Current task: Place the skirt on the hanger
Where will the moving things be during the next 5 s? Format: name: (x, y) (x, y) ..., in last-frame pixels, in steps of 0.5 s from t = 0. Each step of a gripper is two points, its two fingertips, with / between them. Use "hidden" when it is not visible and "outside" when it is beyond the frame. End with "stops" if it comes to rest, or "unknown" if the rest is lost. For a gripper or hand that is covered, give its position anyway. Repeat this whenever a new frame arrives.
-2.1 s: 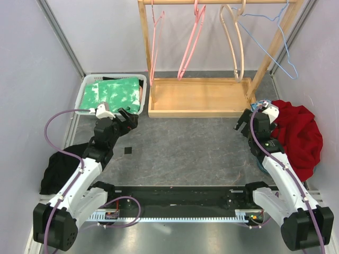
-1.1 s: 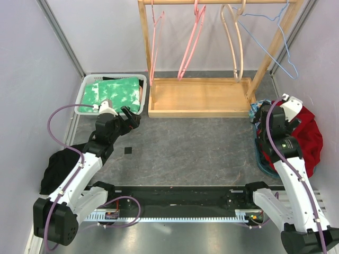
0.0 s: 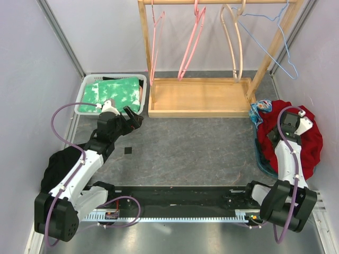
red skirt: (290, 138) (288, 137) (288, 128) (271, 114) (252, 122) (233, 137) (214, 153) (211, 155) (209, 156) stops
light blue wire hanger: (272, 35) (272, 35) (272, 35) (267, 36) (266, 37) (267, 37) (269, 38) (266, 38) (270, 38) (265, 38) (267, 37)
robot's left gripper: (128, 124)/(142, 118) (128, 124)/(142, 117) (128, 123)/(141, 116) (127, 124)/(141, 117) (127, 122)/(141, 115) (129, 123)/(142, 116) (135, 122)/(148, 117) (151, 130)/(163, 128) (161, 152)/(172, 152) (167, 158)/(175, 159) (170, 175)/(173, 175)
robot's right gripper: (274, 138)/(277, 142) (292, 118)/(292, 118) (309, 89)/(309, 89) (302, 57)/(302, 57) (263, 76)/(263, 76) (226, 98)/(226, 98) (188, 134)/(188, 134) (190, 172)/(195, 170) (190, 157)/(200, 152) (185, 148)/(197, 143) (188, 129)/(202, 125)

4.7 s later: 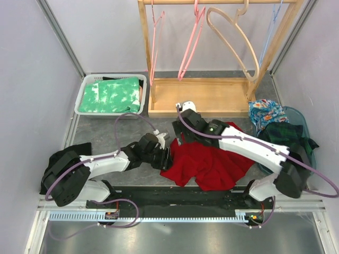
red skirt: (209, 156) (205, 159) (204, 152) (196, 129) (190, 134) (190, 149) stops
robot's left gripper: (169, 168)/(175, 169) (168, 175)/(170, 176) (164, 171)/(164, 171) (157, 116)/(157, 116) (154, 123)/(154, 123) (158, 144)/(158, 144) (159, 144)/(159, 144) (161, 144)/(161, 144) stops
robot's right gripper: (180, 138)/(194, 132) (187, 131)/(200, 127) (191, 130)/(191, 130) (216, 93)/(216, 93) (218, 124)/(218, 124) (211, 136)/(222, 137) (227, 83)/(246, 83) (245, 47)/(267, 52) (284, 33)/(300, 41) (270, 35)/(282, 38) (262, 32)/(262, 32)

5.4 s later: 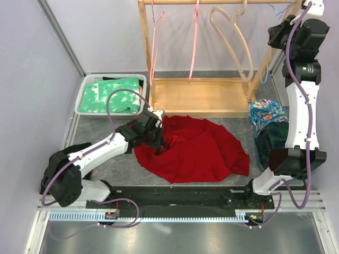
red skirt: (191, 149) (191, 149) (191, 149) (191, 149) (190, 148) (188, 148) (186, 148) (184, 149) (182, 149) (176, 149) (172, 149)
light blue wire hanger: (268, 37) (261, 80) (254, 122) (242, 126) (227, 129) (212, 138) (200, 145) (194, 149) (188, 147) (179, 147) (178, 148)
robot's left gripper: (164, 145)/(164, 145) (164, 144)/(164, 144) (163, 141)/(163, 141) (164, 133)/(164, 133) (165, 128)/(165, 128) (162, 128)/(162, 128) (156, 131)/(156, 131) (149, 144)/(149, 144) (151, 136)/(151, 136) (156, 138)/(156, 138) (147, 134)/(147, 134)
robot's right gripper: (272, 29)/(272, 29) (270, 55)/(270, 55) (255, 118)/(255, 118) (241, 125)/(241, 125) (225, 124)/(225, 124) (211, 137)/(211, 137) (196, 140)/(196, 140) (194, 147)/(194, 147) (187, 142)/(187, 142) (176, 146)/(176, 146) (182, 145)/(182, 145)

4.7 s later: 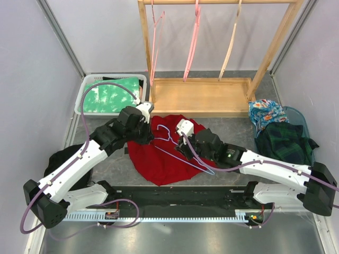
red skirt: (172, 149) (171, 149) (168, 148) (164, 148) (163, 147) (156, 150) (155, 152) (152, 156) (154, 155) (151, 155) (150, 155)
light blue wire hanger: (176, 150) (180, 147) (177, 147) (175, 148) (176, 150) (176, 155) (177, 157) (174, 157) (160, 139) (153, 131) (151, 130)
robot's left gripper: (153, 137)/(153, 137) (149, 135)/(149, 135) (156, 146)/(161, 150) (142, 132)/(154, 137) (138, 123)/(151, 131) (152, 134)/(158, 151) (154, 140)/(159, 151) (158, 152)/(158, 152) (144, 139)/(144, 139) (137, 133)/(137, 133) (136, 132)/(136, 132)
robot's right gripper: (175, 148)/(175, 148) (178, 144)/(178, 144) (171, 147)/(171, 147) (170, 145)/(170, 145) (173, 146)/(173, 146) (172, 153)/(172, 153) (173, 156)/(173, 156) (175, 152)/(175, 152) (180, 137)/(189, 129) (173, 150)/(182, 143) (153, 148)/(164, 143)

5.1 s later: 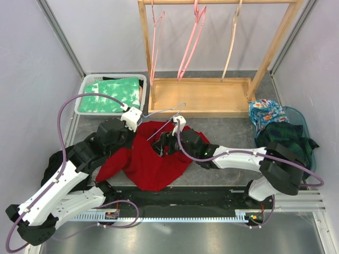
red skirt: (150, 155) (149, 155) (156, 148) (156, 149) (159, 150) (161, 149) (165, 147) (167, 146) (171, 146) (175, 145) (186, 140)
light blue wire hanger: (150, 130) (150, 130) (156, 128) (160, 129) (162, 133) (162, 134) (165, 135) (170, 133) (177, 131) (184, 128) (191, 122)
robot's left gripper: (135, 132)/(135, 132) (135, 132)/(135, 132) (138, 132)/(138, 132) (146, 132)/(146, 132) (147, 141)/(147, 141) (146, 142)/(146, 142) (150, 143)/(150, 143) (154, 144)/(154, 144) (158, 139)/(158, 139) (170, 135)/(170, 135) (176, 128)/(176, 128)
robot's right gripper: (151, 147)/(161, 143) (152, 145)/(160, 143) (176, 133)/(176, 133) (191, 126)/(191, 126) (202, 145)/(202, 145) (202, 121)/(202, 121) (208, 114)/(208, 114) (212, 111)/(212, 111) (220, 106)/(220, 106) (215, 110)/(215, 110) (221, 107)/(221, 107)

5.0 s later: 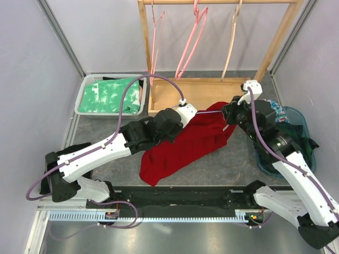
red skirt: (185, 140) (192, 134) (186, 156) (183, 156) (182, 156) (181, 157) (198, 157) (205, 153) (204, 149) (205, 146) (201, 147)
light blue wire hanger: (191, 123) (194, 118) (197, 142) (191, 148) (191, 149) (191, 153) (195, 142) (198, 130) (195, 122) (193, 119) (197, 124)
robot's left gripper: (176, 128)/(176, 128) (182, 123)/(182, 123) (184, 143)/(184, 143) (178, 149)/(178, 149) (177, 151)/(177, 151) (176, 157)/(176, 157) (166, 138)/(176, 150) (144, 124)/(160, 132) (146, 115)/(163, 124) (159, 108)/(173, 123) (139, 110)/(157, 120)
robot's right gripper: (221, 107)/(221, 107) (215, 114)/(215, 114) (206, 134)/(207, 133) (201, 135)/(209, 131) (192, 147)/(196, 138) (188, 150)/(188, 147) (193, 142)/(193, 142) (199, 125)/(199, 125) (198, 109)/(198, 109) (193, 107)/(193, 107) (197, 114)/(197, 114)

